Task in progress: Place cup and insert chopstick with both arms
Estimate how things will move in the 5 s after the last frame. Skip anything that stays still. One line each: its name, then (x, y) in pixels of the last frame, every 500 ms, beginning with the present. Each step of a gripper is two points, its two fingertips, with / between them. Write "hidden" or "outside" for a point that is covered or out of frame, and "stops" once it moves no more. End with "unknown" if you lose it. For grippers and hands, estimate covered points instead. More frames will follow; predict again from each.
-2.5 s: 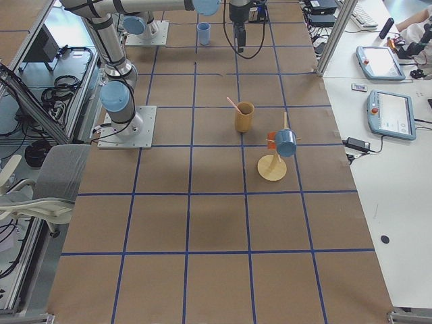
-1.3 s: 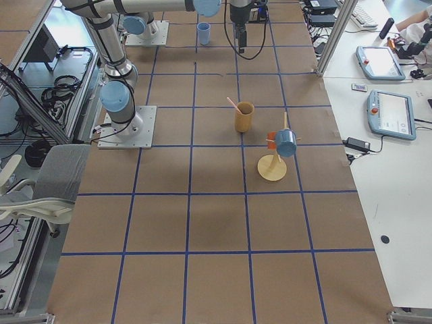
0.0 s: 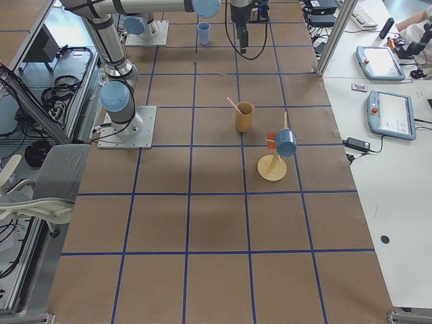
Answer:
light blue cup: (204, 34) (204, 34) (204, 34) (204, 34) hidden hidden hidden (230, 39) (247, 51) (256, 58) (258, 61)
robot's left gripper: outside outside outside (215, 11)/(214, 20) (205, 24)/(205, 33) (203, 29)/(203, 34) (211, 28)/(211, 29) (229, 32)/(230, 32) (250, 46)/(250, 46) (259, 58)/(259, 59) (260, 59)/(261, 62)
robot's right gripper: (240, 39)/(243, 53) (240, 41)/(243, 54) (240, 55)/(244, 69) (234, 75)/(239, 89) (230, 88)/(234, 102) (227, 93)/(231, 107) (230, 95)/(233, 108) (230, 99)/(233, 107) (230, 100)/(232, 105) stops

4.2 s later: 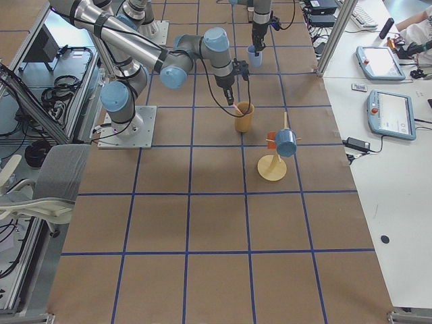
light blue cup: (254, 56) (257, 59) (259, 62) stops
pink chopstick: (240, 111) (240, 109) (240, 107) (242, 102) (248, 85) (254, 55) (259, 43) (260, 45) (260, 50) (259, 53) (258, 56)
robot's left gripper: (255, 52)/(256, 52) (259, 61)/(260, 61) (260, 51)/(263, 57) (252, 23)/(255, 33) (227, 8)/(228, 17) outside/(221, 6) outside stops
robot's right gripper: (230, 101)/(231, 105) (230, 102)/(231, 104) (231, 101)/(231, 102) (232, 90)/(232, 92) (243, 68)/(243, 69) (247, 40)/(248, 42) (252, 24)/(252, 25) (254, 25)/(255, 27) (255, 33)/(255, 34) (255, 40)/(255, 41) (262, 26)/(264, 35)

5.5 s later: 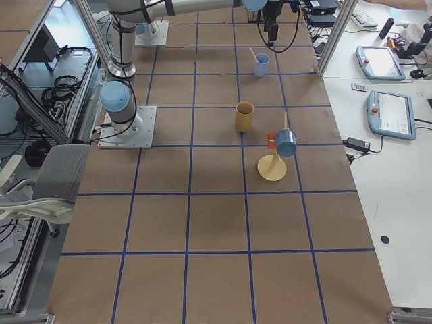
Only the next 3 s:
robot's right gripper: (266, 33)/(269, 46) (235, 43)/(239, 56) (233, 42)/(237, 55) (239, 40)/(243, 53) (243, 41)/(248, 54) (248, 40)/(251, 54) (247, 37)/(249, 51)

